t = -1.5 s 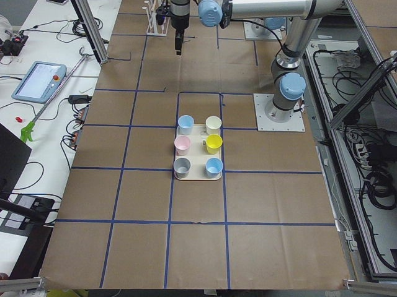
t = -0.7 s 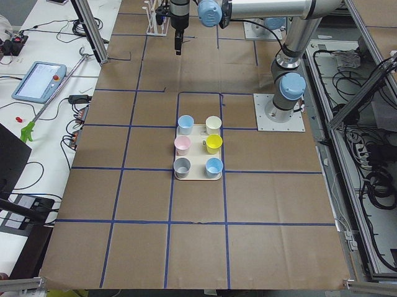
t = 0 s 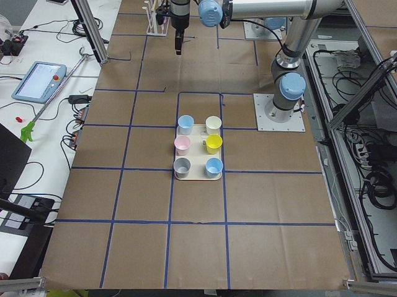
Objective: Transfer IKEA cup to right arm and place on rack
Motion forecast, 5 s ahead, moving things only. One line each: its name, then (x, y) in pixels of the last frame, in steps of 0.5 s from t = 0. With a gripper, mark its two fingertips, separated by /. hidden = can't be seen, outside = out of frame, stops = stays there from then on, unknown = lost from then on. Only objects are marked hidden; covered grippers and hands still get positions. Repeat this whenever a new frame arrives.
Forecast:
light blue cup: (185, 124) (185, 124) (185, 124) (185, 124) (185, 124) (185, 125) (185, 125) (185, 126) (185, 125) (180, 114) (167, 94)
robot's left gripper: (179, 55)/(181, 43) (178, 58)/(181, 45) (180, 83)/(182, 68) (181, 96)/(183, 81) (180, 111)/(182, 97) (184, 119)/(185, 106) (185, 123)/(186, 110) (185, 125)/(186, 113) (185, 123)/(186, 118) (181, 112)/(181, 111) (173, 93)/(173, 93)
robot's right gripper: outside outside outside outside outside outside outside (184, 4)/(193, 7) (188, 9)/(195, 15) stops

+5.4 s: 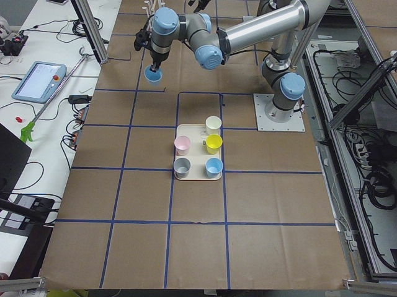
light blue cup: (153, 74) (154, 59) (155, 44) (162, 35) (169, 31) (173, 30) stops
robot's left gripper: (157, 71)/(157, 71) (151, 44)/(151, 43) (160, 35)/(160, 35) (168, 33)/(168, 32) (177, 30)/(177, 29) (181, 29)/(182, 29) stops
robot's right gripper: (190, 7)/(195, 14) (189, 7)/(194, 14) (187, 9)/(194, 17) (181, 8)/(189, 19) (175, 11)/(182, 24) (171, 16)/(179, 29) (171, 20)/(180, 32) (169, 20)/(178, 33) (168, 22)/(177, 35) (168, 25)/(176, 36) (168, 27)/(175, 36)

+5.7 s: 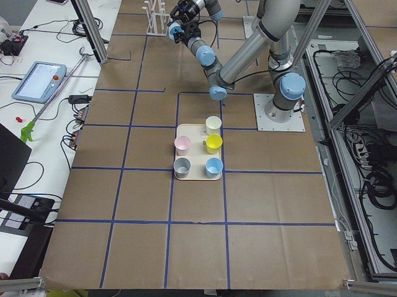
light blue cup: (175, 30) (175, 29) (170, 23) (163, 14) (157, 6) (152, 3) (146, 1) (144, 2) (145, 4) (146, 7) (146, 9)
robot's left gripper: (177, 30)/(185, 27) (171, 34)/(186, 28) (164, 41)/(179, 34) (149, 54)/(161, 43) (141, 70)/(148, 57) (156, 66)/(158, 53) (181, 57)/(181, 44) (192, 64)/(193, 51) (205, 91)/(206, 76) (209, 110)/(210, 95) (211, 119)/(212, 105)
robot's right gripper: (169, 27)/(175, 36) (169, 26)/(175, 35) (164, 20)/(170, 30) (155, 6)/(159, 15) outside/(154, 3) outside outside outside (139, 2)/outside (141, 5)/outside (142, 5)/outside

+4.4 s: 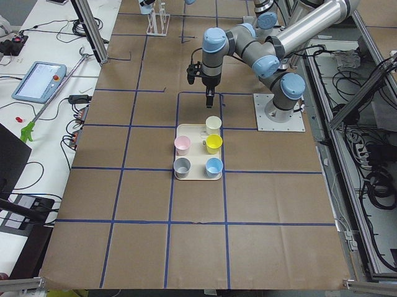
cream cup: (213, 125) (213, 125) (213, 126) (213, 126) (206, 121) (200, 117) (188, 107) (168, 90) (141, 58) (144, 44) (154, 36)
robot's left gripper: (209, 107)/(210, 92) (210, 118)/(211, 103) (212, 123)/(213, 109) (216, 126)/(216, 113) (217, 124)/(217, 119) (208, 118)/(208, 117) (192, 97)/(192, 97) (171, 82)/(171, 81) (145, 54)/(146, 53) (146, 34)/(146, 34) (163, 31)/(164, 31)
robot's right gripper: (141, 5)/outside (142, 5)/outside (141, 2)/outside outside outside outside outside outside/(165, 4) outside/(171, 9) outside/(174, 11) outside/(175, 14)

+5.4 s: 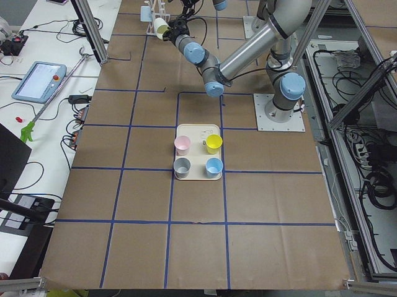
cream cup: (162, 28) (166, 28) (166, 28) (166, 28) (166, 28) (166, 28) (166, 28) (166, 28) (165, 28) (163, 24) (160, 20)
robot's left gripper: (169, 29)/(170, 29) (173, 29)/(174, 29) (174, 29)/(174, 29) (173, 29)/(174, 29) (173, 29)/(174, 29) (173, 29)/(174, 29) (173, 29)/(174, 29) (173, 29)/(173, 28) (169, 30)/(176, 28) (162, 36)/(177, 30) (154, 47)/(169, 40)
robot's right gripper: (169, 3)/(177, 19) (169, 9)/(177, 24) (167, 17)/(175, 30) (164, 20)/(173, 34) (162, 20)/(170, 34) (161, 22)/(170, 35) (161, 23)/(169, 36) (161, 24)/(168, 35) (161, 24)/(168, 34) (161, 23)/(167, 34) (154, 13)/(159, 24)

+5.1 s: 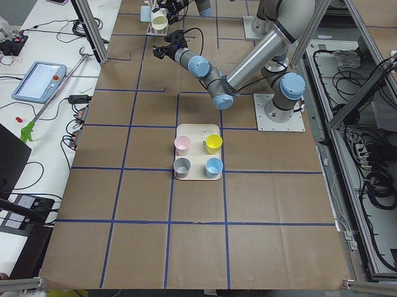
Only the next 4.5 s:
robot's left gripper: (150, 52)/(165, 43) (136, 63)/(145, 50) (148, 63)/(151, 49) (171, 53)/(172, 40) (180, 52)/(181, 40) (178, 53)/(180, 41) (178, 53)/(180, 41) (178, 53)/(180, 41) stops
robot's right gripper: (151, 9)/(157, 21) outside/(149, 5) outside outside outside outside outside outside outside outside

